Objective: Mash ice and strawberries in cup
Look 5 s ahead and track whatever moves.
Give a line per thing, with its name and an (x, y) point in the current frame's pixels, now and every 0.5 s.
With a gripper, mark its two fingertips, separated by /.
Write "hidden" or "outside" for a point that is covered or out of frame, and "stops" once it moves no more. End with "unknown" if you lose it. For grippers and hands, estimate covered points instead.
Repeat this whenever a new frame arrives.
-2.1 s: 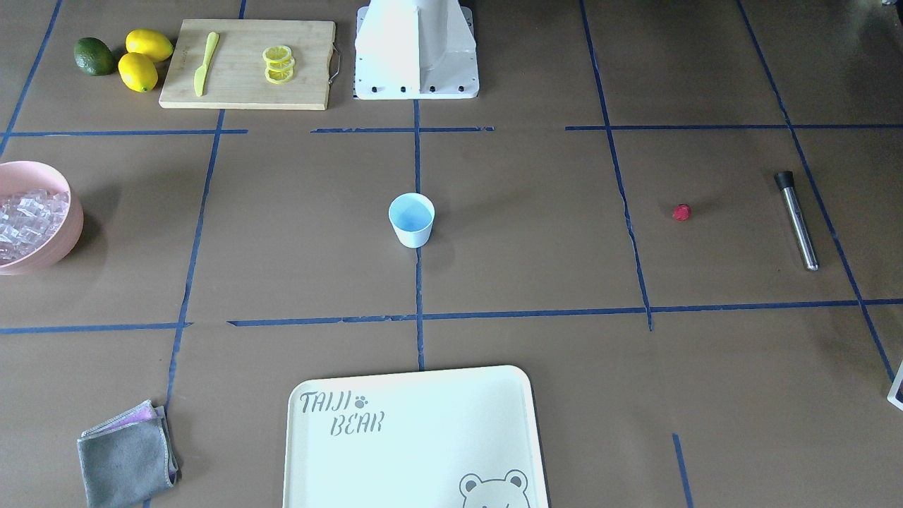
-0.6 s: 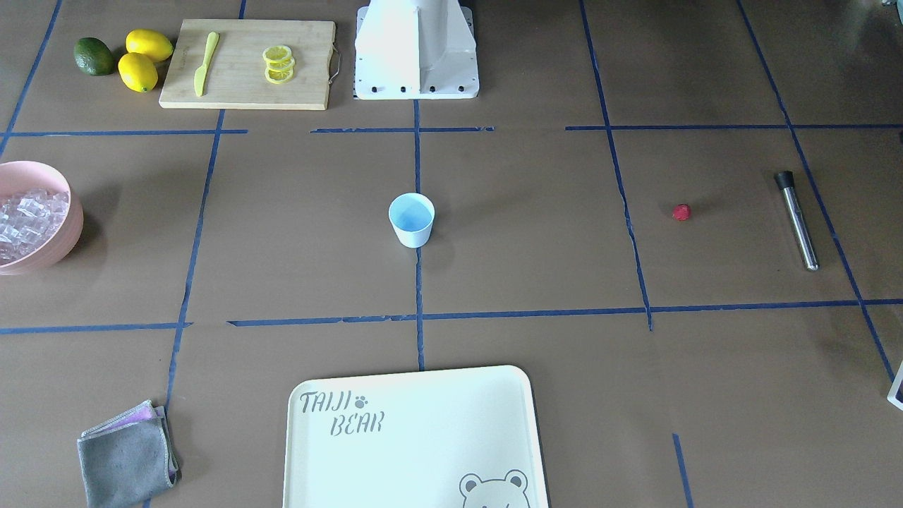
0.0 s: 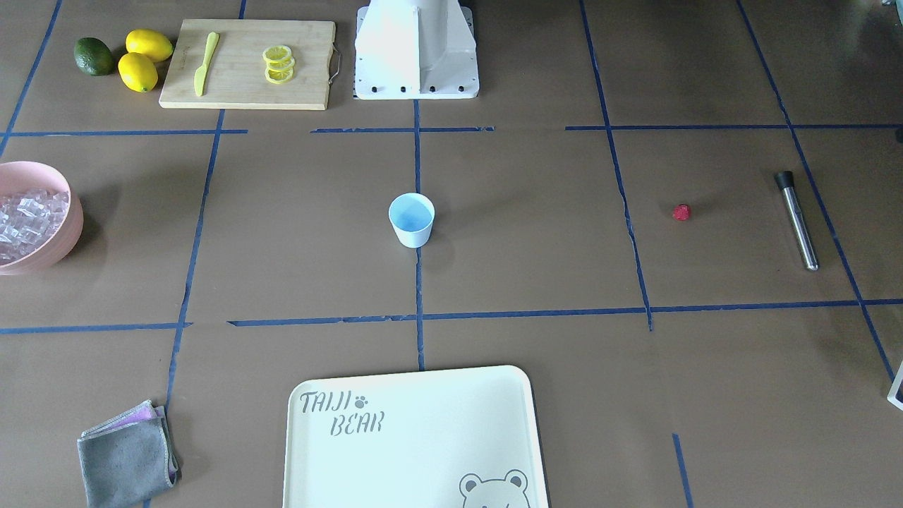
clear ice cube: (38, 212) (38, 212) (38, 212) (38, 212) (38, 211) (37, 210) (50, 205) (82, 196) (171, 196) (278, 199) (385, 202)
robot's right gripper: outside (15, 194)/outside (36, 200)/outside (45, 211)/(7, 198) (44, 213)/(17, 203) (44, 212)/(23, 204) (47, 203)/(37, 200) (65, 190)/(56, 189) (275, 196)/(266, 194) (416, 210)/(406, 207) (428, 209)/(418, 206)

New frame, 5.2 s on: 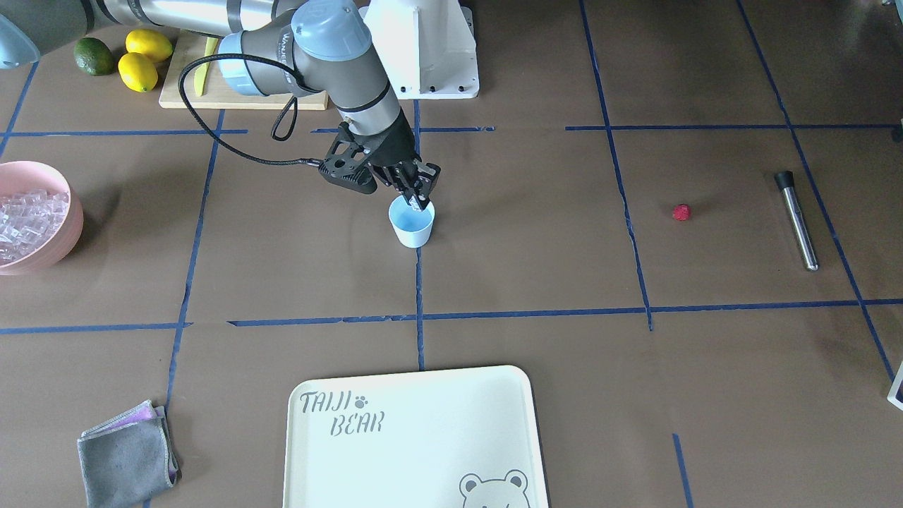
clear ice cube: (419, 203) (411, 227) stops
clear ice cube: (14, 210) (14, 210) (14, 210) (14, 210) (14, 210) (14, 210) (14, 210) (14, 210) (19, 205) (34, 198) (160, 191)
robot's right gripper: (426, 209)/(416, 206) (428, 213)/(400, 203) (345, 214)/(313, 203) (174, 205)/(134, 200) (52, 195)/(2, 196) (25, 201)/outside (23, 209)/outside (26, 209)/outside (17, 212)/(3, 213) (42, 194)/(28, 196) (129, 186)/(118, 188)

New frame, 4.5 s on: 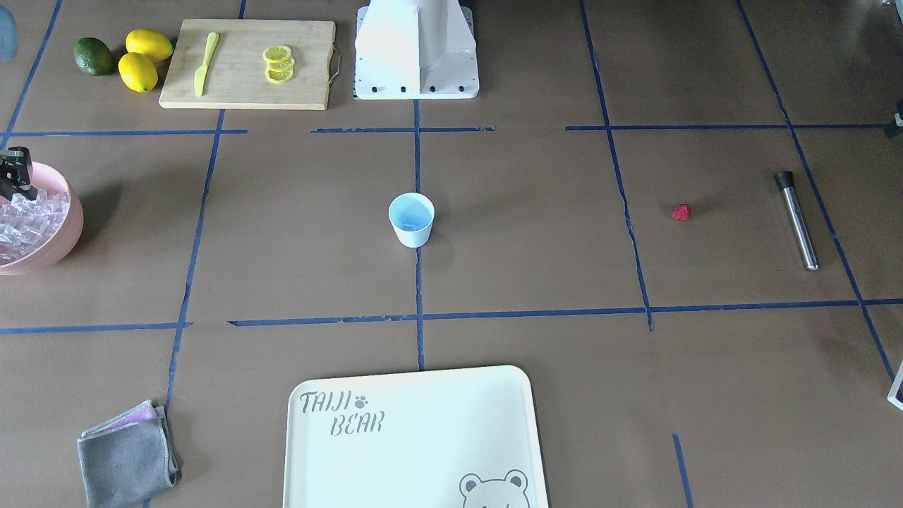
clear ice cube: (24, 199) (151, 191) (258, 188) (327, 194) (395, 199) (409, 209) (411, 219) stops
robot's right gripper: (39, 196)/(25, 198) (117, 186)/(106, 187) (307, 181)/(296, 181) (408, 192)/(397, 191) (416, 200)/(404, 199) (424, 200)/(384, 196) (283, 215)/(238, 209) (99, 210)/(47, 208) (33, 216)/outside (28, 221)/outside (30, 226)/outside

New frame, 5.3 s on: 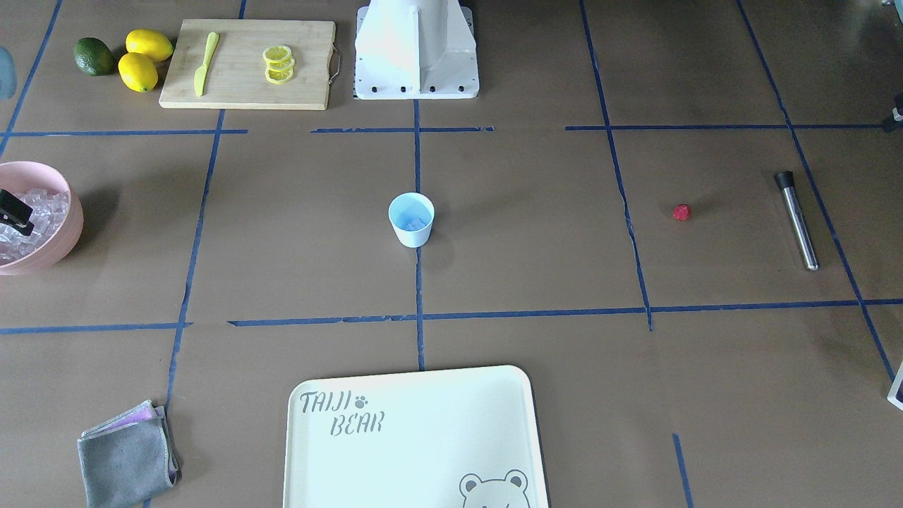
clear ice cube: (23, 231) (23, 231) (23, 230) (73, 221) (175, 203) (331, 189) (403, 195) (413, 203) (411, 218) stops
robot's left gripper: outside/(884, 129) outside/(884, 129) outside/(884, 129) outside/(884, 129) outside/(884, 129) outside/(884, 129) outside/(884, 130) outside/(884, 130) outside/(884, 129) outside/(876, 132) (868, 162)/(822, 154)
robot's right gripper: (32, 231)/outside (31, 233)/outside (28, 230)/(15, 229) (51, 218)/(38, 218) (155, 201)/(144, 200) (342, 191)/(331, 189) (422, 200)/(412, 198) (423, 204)/(412, 202) (431, 205)/(393, 197) (372, 203)/(327, 191) (239, 192)/(182, 181)

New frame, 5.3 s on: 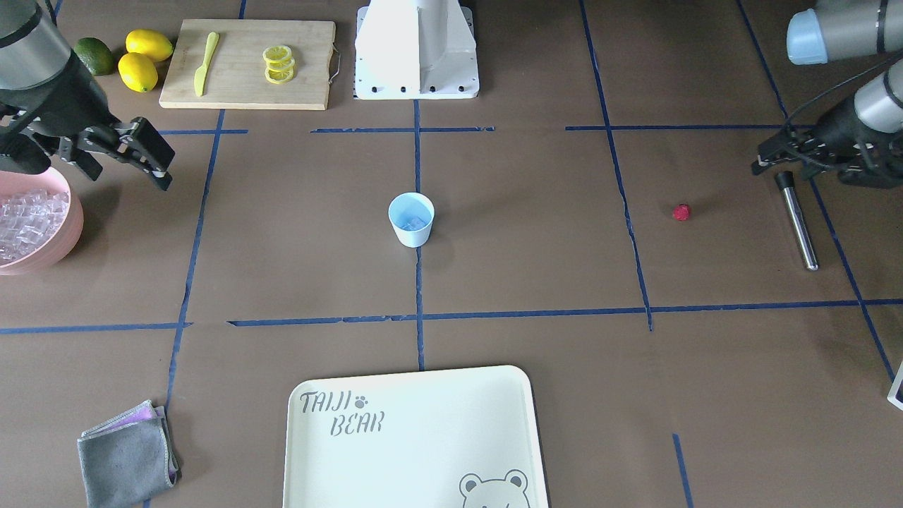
red strawberry: (681, 213) (681, 213) (681, 213) (681, 213) (681, 213) (663, 215) (629, 219) (561, 216) (440, 204) (416, 215) (408, 219)
robot's left gripper: (803, 176)/(758, 171) (734, 207)/(691, 205) (713, 216)/(671, 215) (705, 214)/(664, 213) (702, 213)/(660, 212) (696, 214)/(662, 213) (671, 217)/(657, 216) (564, 218)/(549, 217) (438, 206)/(422, 205) (420, 211)/(403, 210) (432, 208)/(393, 205)
robot's right gripper: (167, 186)/(104, 176) (98, 179)/(31, 174) (82, 179)/(15, 175) stops

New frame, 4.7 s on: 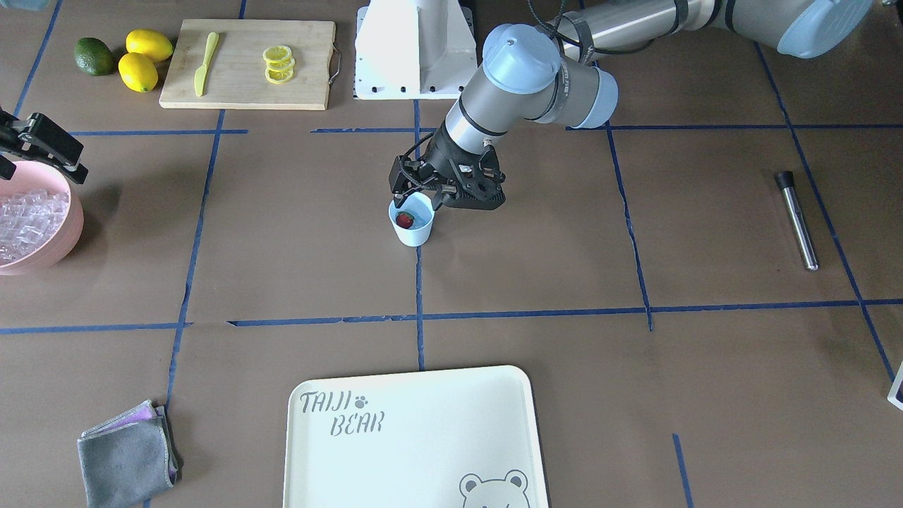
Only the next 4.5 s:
robot's left gripper: (427, 210)/(397, 208) (457, 220)/(417, 219) (617, 248)/(579, 244) (788, 254)/(750, 248) (832, 240)/(795, 239) (834, 237)/(799, 239) (826, 234)/(792, 236) (818, 233)/(785, 235) (813, 234)/(781, 235) (805, 234)/(785, 235)
robot's right gripper: (82, 177)/(17, 173) (59, 185)/outside outside outside outside stops

